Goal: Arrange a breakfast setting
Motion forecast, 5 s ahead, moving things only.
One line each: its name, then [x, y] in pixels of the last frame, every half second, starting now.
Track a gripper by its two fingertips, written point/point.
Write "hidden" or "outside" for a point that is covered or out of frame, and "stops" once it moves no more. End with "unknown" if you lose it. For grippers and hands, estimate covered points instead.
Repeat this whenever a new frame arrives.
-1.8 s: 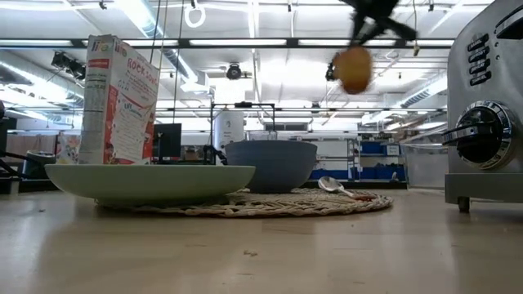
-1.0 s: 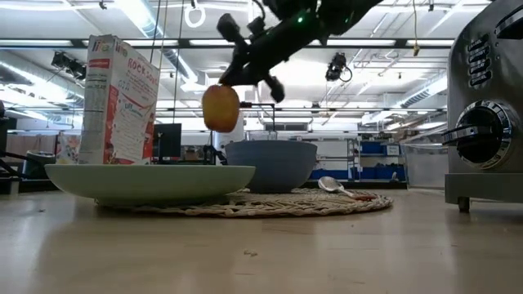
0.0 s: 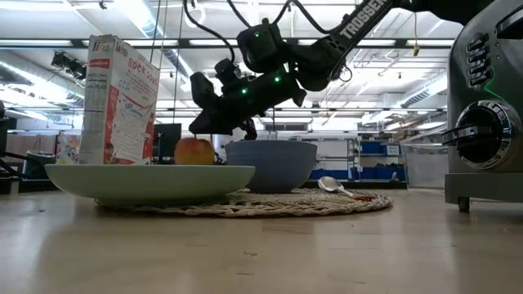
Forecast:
robot's right gripper: [191, 130]/[192, 130] [192, 132]/[192, 132] [190, 140]/[191, 141] [187, 127]/[195, 130] [210, 38]/[217, 46] outside outside outside outside outside outside

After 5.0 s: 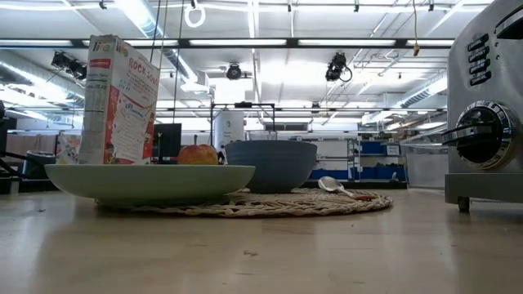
slice of bread: hidden hidden [170, 70] [160, 123] [155, 152] hidden hidden hidden hidden hidden hidden
robot's right gripper: outside outside outside [169, 116]/[169, 115] [165, 155]/[160, 147] [201, 109]/[187, 93] outside outside outside outside outside

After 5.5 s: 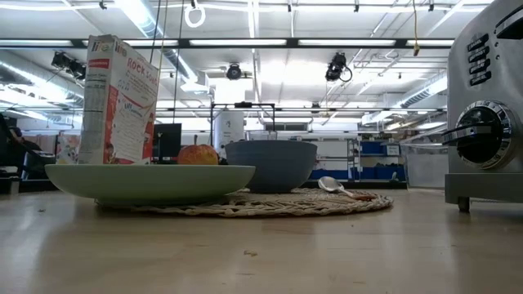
translucent red cup: hidden hidden [119, 24] [168, 40] [217, 55] [266, 70] [272, 63] [277, 55] [279, 49] [280, 41] [287, 25]
robot's left gripper: outside outside outside [204, 28]/[205, 27] [246, 53]/[246, 52] [255, 45]/[255, 44] [268, 37]/[268, 36] [268, 31]/[268, 31] [267, 31]/[267, 30] [270, 17]/[270, 17] outside
robot's right gripper: outside outside outside outside [302, 42]/[307, 55] [282, 69]/[281, 79] [292, 77]/[285, 89] [299, 62]/[292, 79] [316, 56]/[307, 74] [309, 50]/[303, 66] [300, 40]/[294, 56]

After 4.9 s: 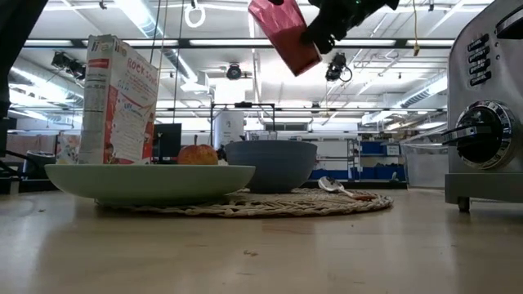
translucent red cup: [284, 30] [296, 2] [297, 3] [298, 4] [296, 28] [312, 79] [305, 118] [306, 123] [309, 146] [308, 155] [306, 147]
robot's left gripper: [278, 2]/[278, 2] outside outside outside outside [241, 5]/outside [242, 58]/[246, 49] [231, 43]/[234, 34] [225, 39]/[226, 30] [222, 46]/[224, 36] [247, 72]/[250, 63]
robot's right gripper: [297, 39]/[292, 55] [309, 18]/[299, 40] [302, 13]/[293, 31] [302, 13]/[293, 31] [301, 35]/[296, 52] [300, 95]/[310, 102] [290, 134]/[309, 138] [292, 136]/[318, 139] [298, 165]/[325, 168] [297, 169]/[324, 169] [295, 164]/[322, 164]

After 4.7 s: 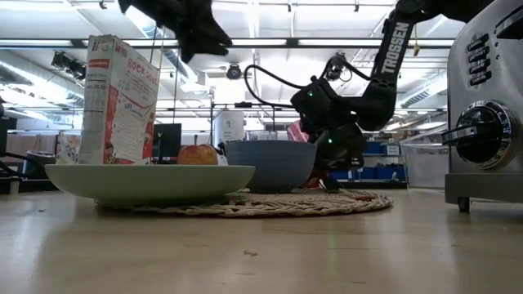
translucent red cup: [306, 154] [306, 142] [285, 63] [283, 49] [295, 76] [305, 126] [310, 150] [309, 153] stops
robot's left gripper: [227, 51]/[230, 42] [250, 82]/[254, 74] [245, 76]/[248, 69] [266, 39]/[267, 29] [246, 46]/[248, 37] [219, 29]/[220, 19] [219, 24]/[219, 13] [219, 24]/[219, 14] [215, 28]/[215, 18] outside outside
robot's right gripper: [296, 169]/[323, 168] [292, 155]/[318, 155] [270, 81]/[295, 87] [264, 68]/[287, 77] [278, 87]/[302, 93] [289, 152]/[314, 154] [298, 171]/[324, 171] [296, 172]/[325, 172] [295, 171]/[325, 170] [309, 166]/[339, 167] [322, 119]/[341, 131]

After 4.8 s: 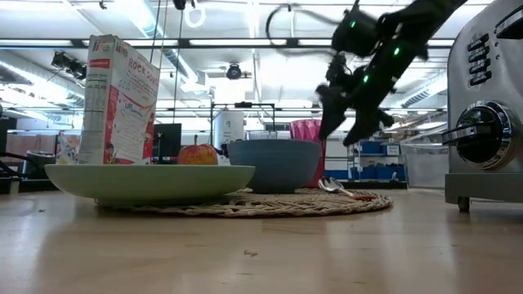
robot's left gripper: outside outside outside outside [141, 15]/[130, 1] [124, 14]/[113, 1] [114, 21]/[101, 9] outside [128, 14]/[119, 4] [131, 68]/[120, 59] [131, 71]/[120, 62]
robot's right gripper: [319, 141]/[344, 147] [323, 52]/[327, 78] outside outside/[363, 11] [426, 9]/[410, 28] [426, 24]/[410, 41] [431, 18]/[412, 37] [431, 34]/[411, 50] [431, 37]/[412, 53] [431, 33]/[412, 50] [431, 32]/[412, 49]

